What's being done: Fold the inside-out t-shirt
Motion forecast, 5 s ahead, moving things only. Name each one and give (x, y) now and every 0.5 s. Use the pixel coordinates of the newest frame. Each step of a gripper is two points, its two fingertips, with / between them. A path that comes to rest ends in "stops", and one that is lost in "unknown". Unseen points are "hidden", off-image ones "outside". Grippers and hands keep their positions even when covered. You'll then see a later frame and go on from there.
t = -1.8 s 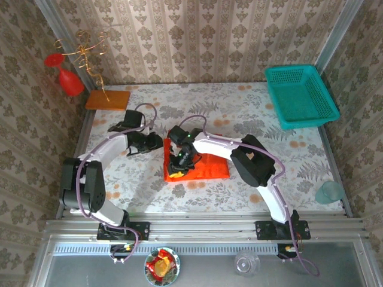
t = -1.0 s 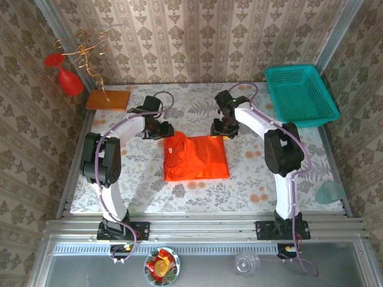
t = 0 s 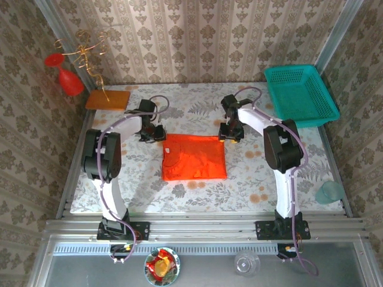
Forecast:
orange t-shirt: (194, 157) (194, 157) (194, 157) (194, 157) (194, 157) (193, 157) (193, 157) (193, 157) (193, 156) (197, 155) (199, 163)
robot's left gripper: (161, 140)/(164, 139) (178, 153)/(178, 153) (171, 169)/(171, 169) (172, 161)/(172, 161) (174, 155)/(174, 155) (170, 151)/(170, 151) (193, 146)/(193, 146) (188, 152)/(188, 152) (185, 144)/(186, 144) (178, 168)/(178, 168) (177, 155)/(177, 155)
robot's right gripper: (223, 141)/(231, 142) (206, 155)/(213, 157) (211, 168)/(220, 170) (207, 159)/(215, 162) (208, 153)/(216, 156) (210, 152)/(217, 155) (204, 141)/(211, 145) (208, 145)/(215, 148) (205, 134)/(212, 137) (209, 137)/(215, 140) (218, 171)/(224, 173)

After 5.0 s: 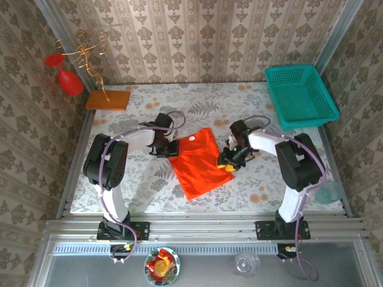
orange t-shirt: (199, 163) (197, 168) (196, 172) stops
robot's left gripper: (177, 156)/(177, 156) (180, 150)/(180, 150) (184, 163)/(184, 163) (193, 176)/(194, 176) (199, 186)/(199, 186) (199, 189)/(199, 189) (200, 189)/(200, 189) (200, 188)/(200, 188) (197, 185)/(199, 186) (168, 151)/(173, 150) (165, 148)/(172, 147)
robot's right gripper: (219, 167)/(226, 170) (211, 180)/(218, 182) (220, 146)/(226, 149) (220, 150)/(224, 151) (212, 143)/(212, 143) (215, 144)/(215, 144) (213, 144)/(217, 145) (217, 146)/(223, 147) stops

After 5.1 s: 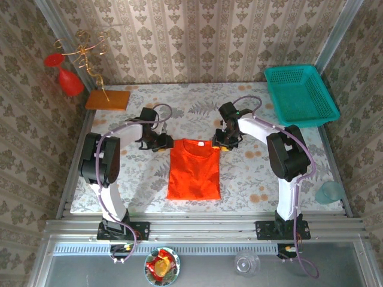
robot's left gripper: (166, 149)/(172, 147) (169, 146)/(175, 145) (170, 147)/(176, 145) (171, 147)/(176, 145) (177, 148)/(182, 147) (181, 148)/(181, 148) (177, 146)/(177, 146) stops
robot's right gripper: (215, 147)/(221, 149) (205, 141)/(211, 142) (183, 150)/(184, 150) (186, 150)/(186, 150) (187, 150)/(187, 150) (186, 150)/(187, 150) (205, 143)/(209, 144) (218, 145)/(223, 147) (213, 141)/(218, 143) (215, 139)/(221, 141) (212, 138)/(217, 140)

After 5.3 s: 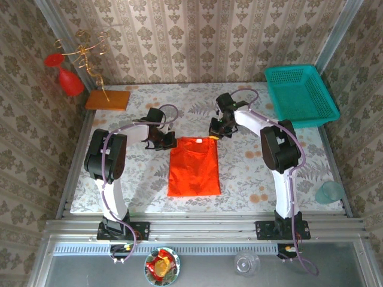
orange t-shirt: (194, 167) (194, 167) (195, 167) (195, 167) (195, 167) (195, 167) (194, 146) (194, 123) (193, 128) (192, 144) (194, 148)
robot's left gripper: (176, 147)/(176, 147) (176, 147)/(176, 147) (176, 147)/(176, 147) (176, 147)/(176, 147) (175, 148)/(176, 148) (175, 147)/(175, 147) (174, 121)/(175, 121) (171, 96)/(172, 96) (174, 146)/(174, 146) (168, 147)/(168, 147) (176, 136)/(176, 136)
robot's right gripper: (211, 137)/(212, 137) (213, 137)/(213, 137) (213, 137)/(216, 139) (212, 138)/(218, 140) (211, 141)/(218, 143) (213, 142)/(214, 142) (214, 114)/(215, 114) (218, 88)/(219, 88) (216, 145)/(216, 145) (211, 140)/(211, 140) (216, 142)/(217, 142)

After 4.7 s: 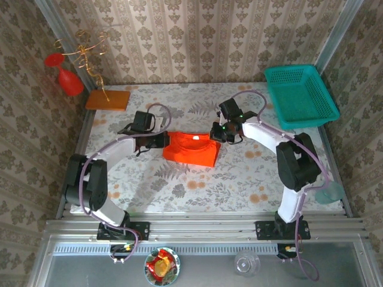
orange t-shirt: (191, 149) (197, 147) (202, 145) (207, 146) (205, 155) (199, 161) (196, 165) (197, 161) (194, 159) stops
robot's left gripper: (169, 141)/(169, 141) (181, 134)/(181, 134) (187, 130)/(187, 130) (198, 129)/(198, 129) (190, 145)/(190, 145) (182, 160)/(183, 160) (181, 156)/(181, 156) (180, 155)/(180, 155) (173, 151)/(173, 151) (170, 153)/(172, 153) (161, 143)/(165, 142)
robot's right gripper: (212, 138)/(213, 138) (219, 147)/(220, 147) (221, 142)/(222, 142) (228, 149)/(229, 150) (227, 150)/(227, 150) (216, 160)/(217, 160) (218, 161)/(218, 161) (221, 152)/(221, 152) (217, 152)/(218, 152) (217, 152)/(217, 152) (215, 146)/(215, 147)

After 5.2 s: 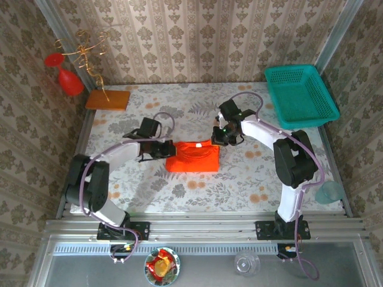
orange t-shirt: (193, 157) (193, 157) (193, 156) (193, 156) (192, 155) (192, 155) (193, 155) (190, 154) (165, 146) (142, 137) (125, 129)
robot's left gripper: (175, 153)/(175, 153) (179, 163)/(179, 163) (177, 157)/(177, 157) (176, 163)/(176, 162) (166, 153)/(169, 152) (162, 152)/(170, 150) (170, 154)/(176, 153) (171, 153)/(172, 153) (141, 143)/(141, 143) (112, 129)/(113, 129) (102, 121)/(102, 122)
robot's right gripper: (214, 144)/(214, 144) (213, 145)/(213, 145) (211, 139)/(217, 140) (210, 163)/(215, 165) (210, 161)/(214, 162) (210, 161)/(214, 163) (210, 161)/(214, 163) (209, 160)/(216, 162) (222, 153)/(229, 155) (226, 160)/(232, 162) (226, 160)/(232, 162)

